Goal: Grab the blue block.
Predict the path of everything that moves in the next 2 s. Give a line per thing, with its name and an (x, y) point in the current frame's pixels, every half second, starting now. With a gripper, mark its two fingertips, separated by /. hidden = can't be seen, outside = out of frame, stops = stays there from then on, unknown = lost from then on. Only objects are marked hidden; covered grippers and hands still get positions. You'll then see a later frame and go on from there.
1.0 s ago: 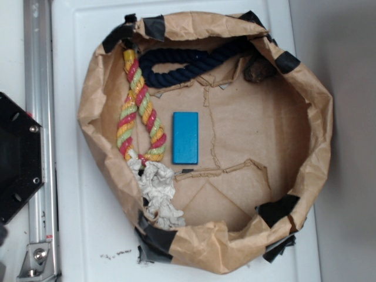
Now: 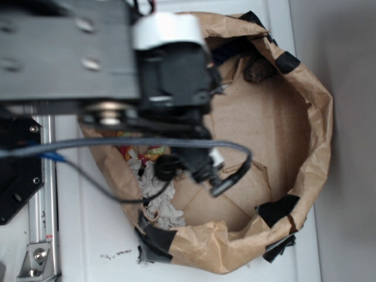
blue rectangular block: hidden (185, 137) (185, 137) (193, 143) (197, 147)
black robot gripper: (154, 127)/(195, 102) (162, 123)/(204, 102) (169, 129)/(210, 108) (179, 132)/(220, 115) (185, 134)/(226, 120)

